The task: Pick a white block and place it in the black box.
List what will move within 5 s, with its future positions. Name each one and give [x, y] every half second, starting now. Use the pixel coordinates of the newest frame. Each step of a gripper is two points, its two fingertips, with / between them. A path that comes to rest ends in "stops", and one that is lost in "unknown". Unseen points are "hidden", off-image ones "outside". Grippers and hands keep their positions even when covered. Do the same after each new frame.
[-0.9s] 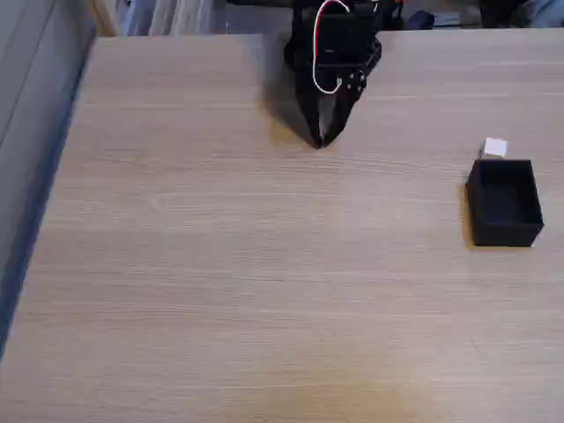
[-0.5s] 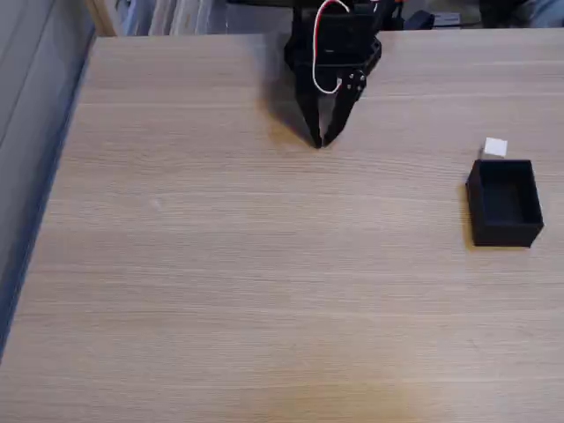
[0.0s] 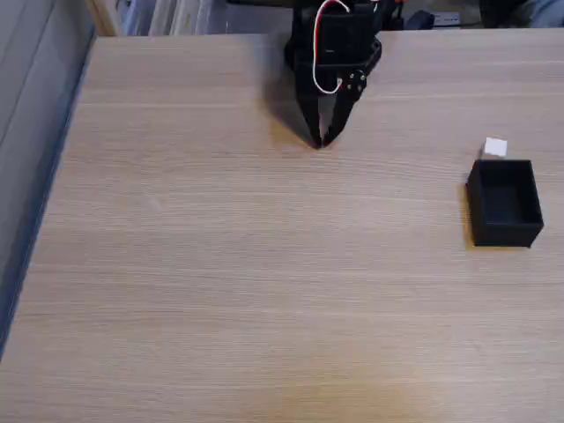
gripper: [324, 143]/[324, 143] [324, 143]/[324, 143] [331, 142]/[331, 142] [364, 116]/[373, 115] [396, 90]/[435, 89] [435, 105]/[478, 109] [471, 113]/[515, 120] [473, 125]/[517, 134] [471, 133]/[515, 142] [472, 146]/[515, 156] [469, 150]/[508, 160]

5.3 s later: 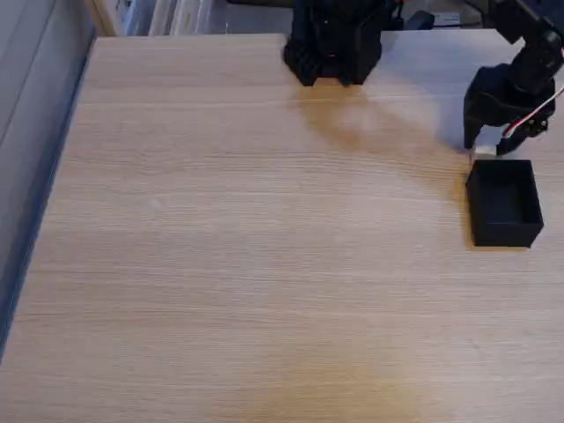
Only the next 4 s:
white block: [484, 150] [474, 137] [481, 116] [527, 159] [512, 203] [507, 213] stops
gripper: [470, 150]/[493, 156] [465, 137]/[480, 138] [464, 112]/[481, 110] [523, 162]/[541, 158] [498, 186]/[533, 183] [464, 163]/[465, 163] [370, 151]/[370, 151] [342, 153]/[342, 153] [337, 144]/[337, 144]

